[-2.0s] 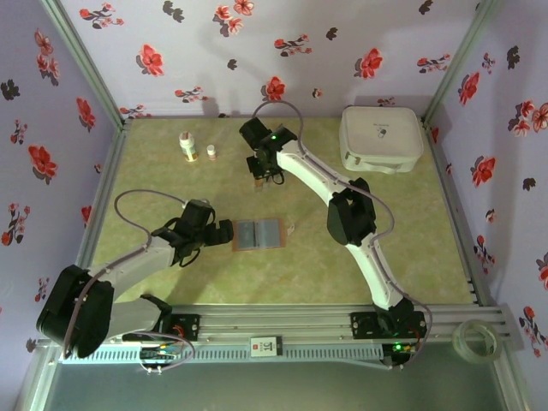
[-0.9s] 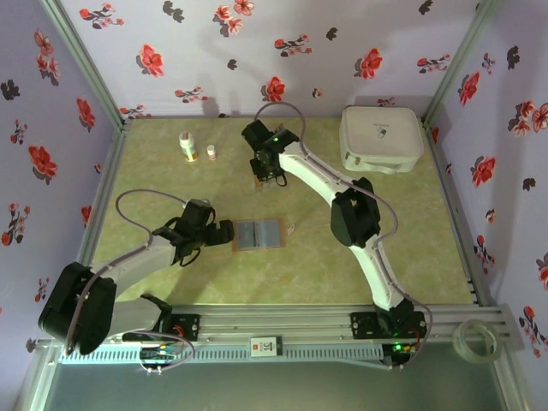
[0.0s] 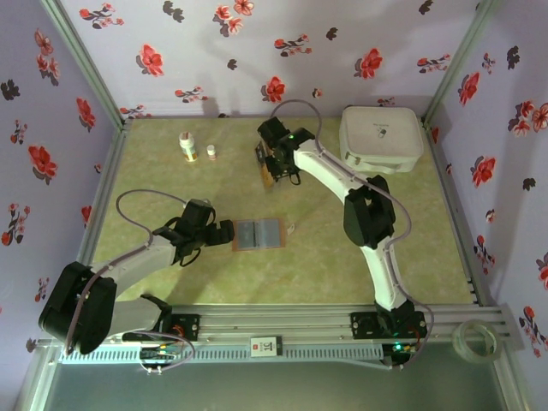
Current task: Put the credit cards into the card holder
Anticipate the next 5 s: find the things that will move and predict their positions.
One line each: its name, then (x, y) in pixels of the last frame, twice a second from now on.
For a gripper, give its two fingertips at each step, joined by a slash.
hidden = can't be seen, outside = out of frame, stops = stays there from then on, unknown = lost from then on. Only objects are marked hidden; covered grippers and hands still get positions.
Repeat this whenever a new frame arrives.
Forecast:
robot's right gripper: (278, 172)/(286, 170) (263, 162)/(271, 160) (265, 174)/(272, 171) (266, 174)/(272, 171) (264, 174)/(271, 171) (264, 176)/(270, 174) (263, 175)/(266, 173) (263, 174)/(266, 173) (266, 174)/(269, 173) (260, 174)/(263, 173) (262, 168)/(270, 166)

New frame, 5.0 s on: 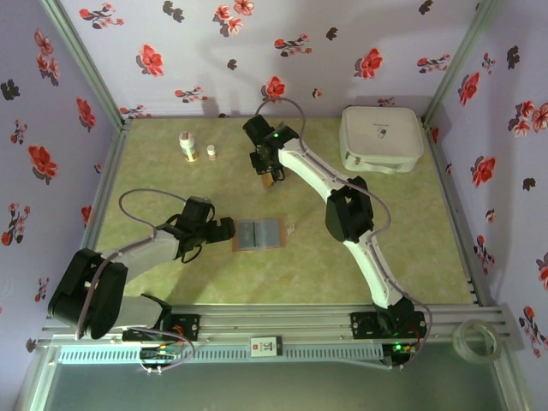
gold credit card: (267, 176) (267, 176) (267, 176) (267, 174) (266, 173) (266, 170) (267, 169) (268, 165) (271, 181) (273, 206) (275, 222)
robot's left gripper: (201, 232)/(229, 226) (201, 233)/(228, 227) (201, 233)/(229, 227) (202, 232)/(229, 227) (202, 232)/(229, 226) (202, 232)/(229, 226) (202, 232)/(229, 226) (200, 232)/(228, 228) (202, 235)/(230, 232) (205, 237)/(234, 238) (203, 240)/(233, 242)
robot's right gripper: (262, 168)/(270, 166) (263, 174)/(272, 170) (262, 175)/(270, 172) (263, 174)/(267, 172) (265, 172)/(265, 172) (264, 169)/(264, 169) (267, 168)/(267, 168) (270, 160)/(270, 160) (277, 179)/(277, 179) (282, 205)/(282, 205) (284, 220)/(284, 220)

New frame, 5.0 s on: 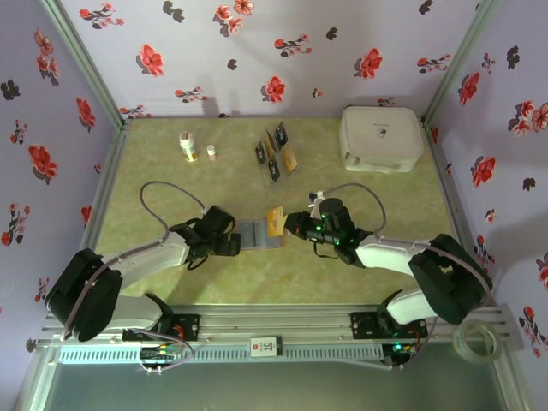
gold credit card: (275, 222) (271, 223) (269, 225) (267, 226) (265, 230) (263, 231) (262, 231) (261, 231) (260, 230) (262, 228) (264, 226)
robot's left gripper: (203, 240)/(233, 242) (207, 237)/(237, 240) (208, 238)/(238, 241) (207, 239)/(237, 242) (206, 241)/(236, 244) (206, 241)/(236, 244) (206, 241)/(236, 244) (206, 242)/(236, 244) (206, 240)/(236, 242) (212, 232)/(241, 235) (211, 237)/(240, 239)
robot's right gripper: (284, 220)/(284, 220) (281, 222)/(281, 222) (279, 224)/(279, 224) (276, 226)/(276, 226) (274, 230)/(274, 230) (273, 230)/(273, 230) (272, 230)/(272, 230) (269, 230)/(269, 230) (269, 230)/(269, 230) (271, 225)/(271, 225) (274, 225)/(274, 225)

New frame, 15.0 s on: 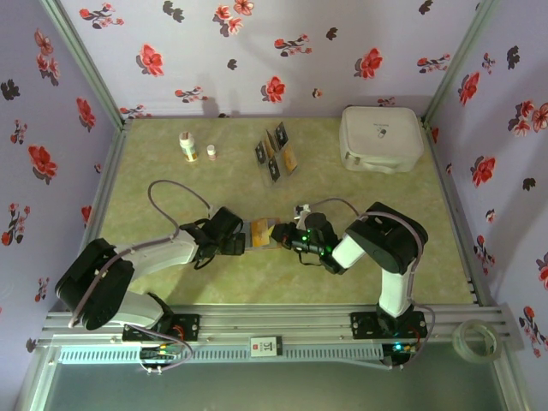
robot's left gripper: (207, 239)/(237, 241) (207, 240)/(236, 242) (207, 240)/(236, 242) (207, 240)/(237, 241) (207, 240)/(236, 241) (207, 240)/(236, 241) (206, 240)/(236, 241) (206, 240)/(236, 242) (201, 239)/(231, 238) stops

